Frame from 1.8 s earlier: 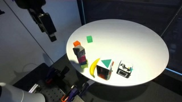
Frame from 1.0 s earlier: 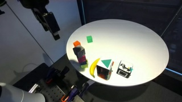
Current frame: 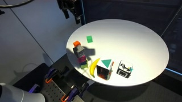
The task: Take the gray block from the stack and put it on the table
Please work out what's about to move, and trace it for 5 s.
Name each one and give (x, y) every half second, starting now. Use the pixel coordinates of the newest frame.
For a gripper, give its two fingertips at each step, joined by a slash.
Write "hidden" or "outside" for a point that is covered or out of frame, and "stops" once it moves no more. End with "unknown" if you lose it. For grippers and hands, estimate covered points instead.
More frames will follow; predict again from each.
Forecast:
gripper: (78, 24)/(68, 19) (82, 30)/(75, 24) (82, 35)/(76, 29) (82, 43)/(76, 37) (82, 43)/(76, 37) (81, 47)/(76, 40) (82, 49)/(76, 42) (81, 52)/(76, 45) (82, 53)/(76, 46) (81, 54)/(77, 49) (81, 53)/(77, 49)

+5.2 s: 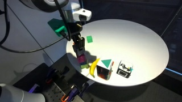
gray block: (79, 49) (82, 39) (86, 38) (87, 43) (88, 48) (87, 49) (86, 49) (84, 48) stops
gripper: (81, 51)/(77, 47) (84, 40)/(80, 36) (88, 38)/(84, 36) (90, 44)/(86, 41) (90, 49)/(87, 46) (89, 51)/(85, 48) (86, 50)/(82, 48) (85, 49)/(81, 48) stops

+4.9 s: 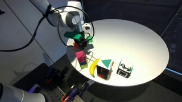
gripper: (85, 50)/(80, 48) (84, 50)/(80, 49) (83, 49)/(78, 48) (83, 49)/(79, 48) (84, 50)/(77, 48) (84, 49)/(76, 47) (83, 43)/(76, 40) (83, 39)/(75, 36) (79, 42)/(71, 39) (74, 45)/(66, 42) (72, 44)/(64, 39)

